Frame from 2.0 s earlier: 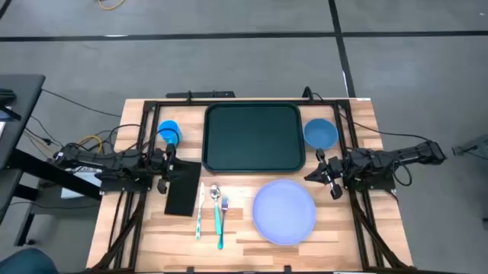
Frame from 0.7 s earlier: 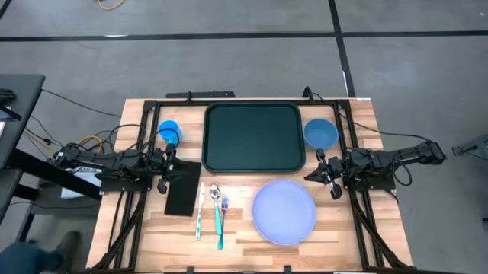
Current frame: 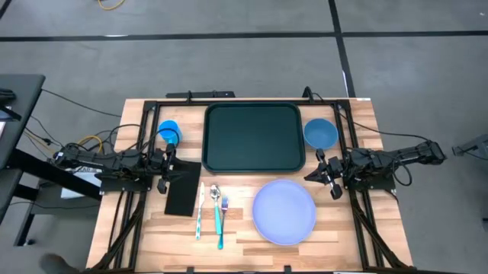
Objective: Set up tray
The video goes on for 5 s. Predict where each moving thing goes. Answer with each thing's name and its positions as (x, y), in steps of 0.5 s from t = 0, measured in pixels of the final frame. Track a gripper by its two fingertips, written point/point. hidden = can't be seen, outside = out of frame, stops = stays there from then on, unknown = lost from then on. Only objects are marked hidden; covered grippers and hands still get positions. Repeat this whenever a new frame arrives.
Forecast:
robot's left gripper: (192, 167)/(191, 173) (192, 167)/(191, 173) (192, 167)/(191, 173) (192, 167)/(191, 173) (190, 151)/(191, 157) (192, 146)/(193, 150) (188, 147)/(194, 152) (172, 148)/(182, 154) (165, 162)/(176, 163) (169, 151)/(180, 153) (170, 153)/(180, 153)

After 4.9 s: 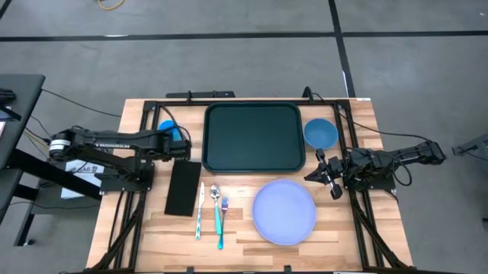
blue cup: (170, 133) (170, 133) (170, 133) (170, 133) (170, 133) (170, 133) (171, 133) (174, 131) (176, 125) (193, 116) (208, 109)
robot's left gripper: (167, 154)/(177, 154) (166, 153)/(176, 154) (166, 148)/(177, 149) (167, 143)/(178, 143) (168, 142)/(178, 142) (167, 145)/(177, 147) (169, 146)/(175, 147) (171, 147)/(173, 147) (175, 142)/(177, 142) (196, 127)/(198, 128) (209, 119)/(211, 120)

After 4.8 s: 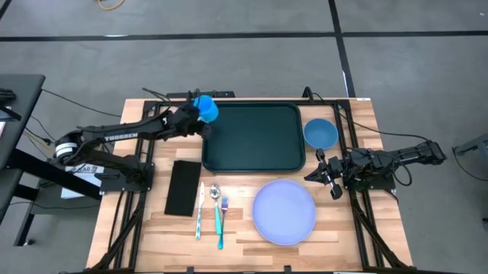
blue cup: (206, 110) (210, 107) (214, 105) (232, 110) (231, 109) (228, 111) (226, 113) (231, 117) (233, 117) (231, 114) (229, 113)
robot's left gripper: (206, 123)/(208, 124) (215, 114)/(215, 115) (225, 117)/(225, 117) (237, 128)/(237, 128) (238, 127)/(238, 127) (236, 130)/(236, 130) (232, 129)/(232, 130) (231, 127)/(232, 129) (228, 123)/(228, 125) (224, 118)/(224, 120) (223, 120)/(223, 122)

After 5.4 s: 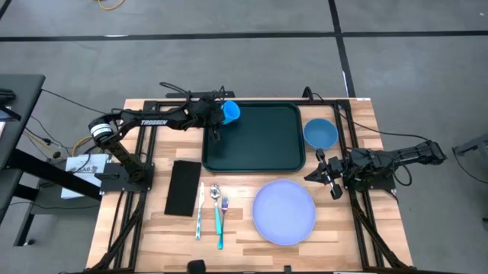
blue cup: (228, 113) (224, 112) (221, 111) (219, 112) (218, 111) stops
robot's left gripper: (222, 120)/(223, 122) (217, 117)/(219, 122) (211, 117)/(212, 121) (205, 112)/(207, 117) (201, 107)/(203, 112) (202, 101)/(203, 106) (200, 97)/(202, 101) (197, 91)/(200, 95) (208, 128)/(207, 133) (198, 151)/(198, 157) (199, 152)/(198, 158)

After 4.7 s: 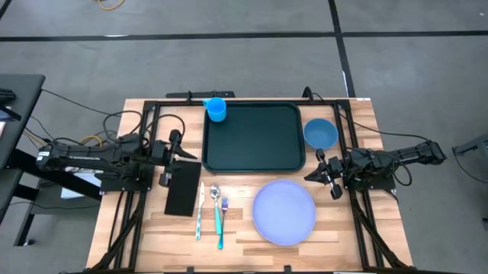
lavender plate: (284, 212) (284, 212) (284, 212) (284, 212) (284, 212) (284, 211) (281, 207) (264, 188) (252, 157) (241, 145) (239, 139)
robot's right gripper: (305, 180)/(305, 179) (314, 169)/(314, 169) (307, 144)/(307, 144) (297, 175)/(298, 172) (301, 187)/(303, 183) (301, 190)/(305, 184) (293, 187)/(294, 187) (280, 167)/(280, 167) (268, 133)/(268, 133) (257, 123)/(257, 123) (256, 119)/(256, 119)

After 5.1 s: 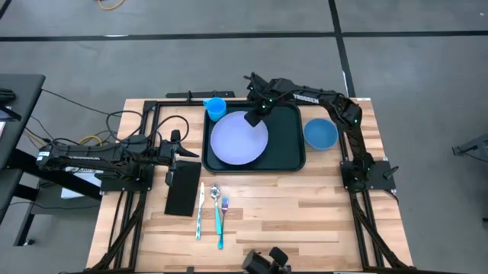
robot's left gripper: (200, 156)/(199, 162) (200, 156)/(199, 162) (200, 156)/(199, 162) (200, 156)/(199, 162) (200, 157)/(199, 162) (200, 156)/(199, 162) (198, 151)/(197, 157) (193, 142)/(192, 149) stops
robot's right gripper: (256, 118)/(256, 118) (253, 119)/(253, 119) (251, 118)/(251, 118) (252, 122)/(252, 121) (252, 123)/(255, 121) (263, 123)/(267, 117) (295, 133)/(298, 127) (313, 152)/(316, 146) (315, 154)/(316, 148) (316, 153)/(318, 146) (317, 154)/(318, 150)

